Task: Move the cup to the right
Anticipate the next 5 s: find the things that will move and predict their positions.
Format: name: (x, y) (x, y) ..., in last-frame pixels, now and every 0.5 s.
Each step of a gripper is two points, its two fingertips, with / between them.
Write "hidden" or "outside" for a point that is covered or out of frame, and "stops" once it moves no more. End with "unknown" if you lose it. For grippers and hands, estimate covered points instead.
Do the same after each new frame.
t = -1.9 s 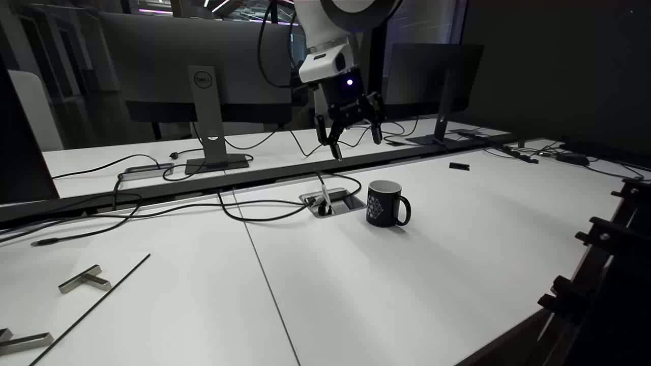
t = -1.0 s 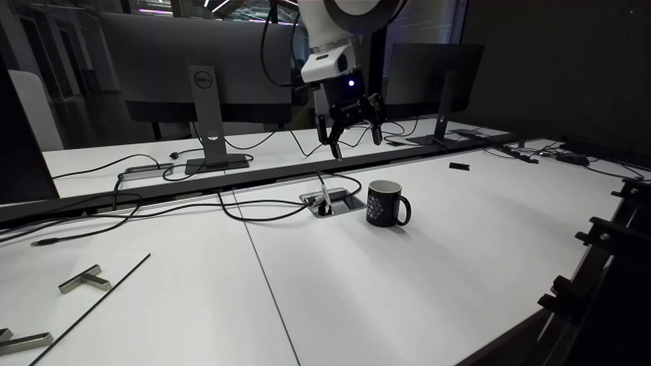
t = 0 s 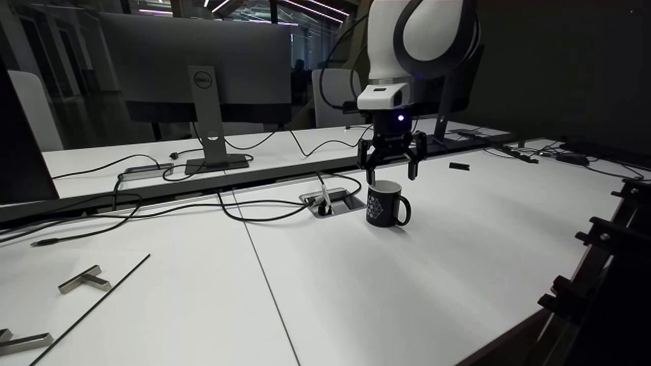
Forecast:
gripper: (373, 186)/(409, 179) (377, 188)/(410, 182) (394, 200)/(422, 191) (397, 202)/(424, 193) (393, 199)/(420, 190) (394, 199)/(420, 191) (398, 198)/(421, 190) (395, 195)/(420, 185) (394, 199)/(412, 192) (392, 201)/(409, 194) (395, 206)/(405, 202)

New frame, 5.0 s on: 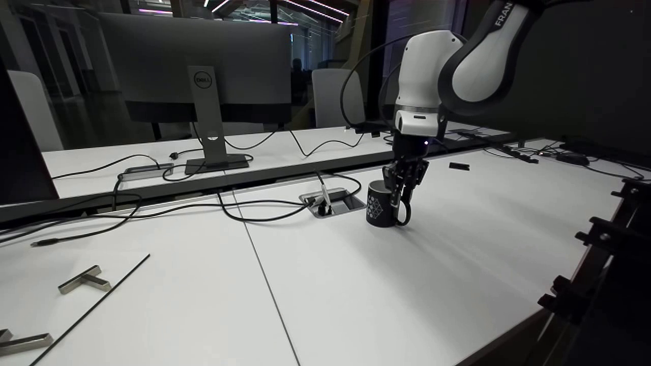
black mug: (386, 204) (384, 204) (384, 203) (391, 202) (398, 201) (409, 204) (428, 203) (448, 202) (467, 200) (459, 187) (446, 188)
gripper: (395, 206)/(405, 202) (397, 206)/(402, 205) (398, 205)/(402, 203) (399, 196)/(404, 195) (409, 203)/(414, 202) (418, 207)/(424, 207) (431, 202)/(438, 203) (455, 202)/(463, 203) (466, 198)/(473, 199) (456, 185)/(463, 186) (443, 185)/(449, 187)

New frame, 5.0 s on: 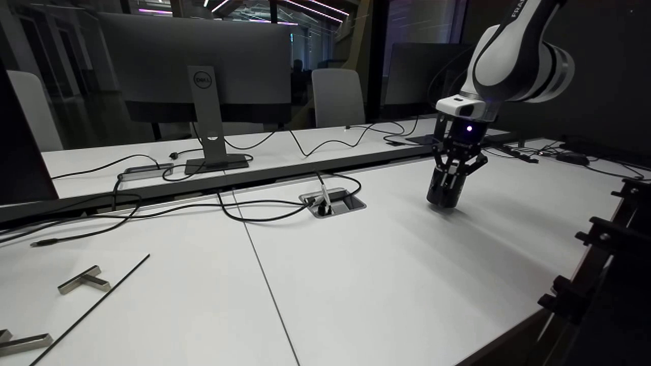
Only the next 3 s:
gripper: (443, 185)/(449, 187) (442, 187)/(448, 188) (441, 187)/(447, 188) (436, 186)/(446, 188) (428, 182)/(454, 187) (422, 178)/(456, 184) (421, 176)/(455, 182)

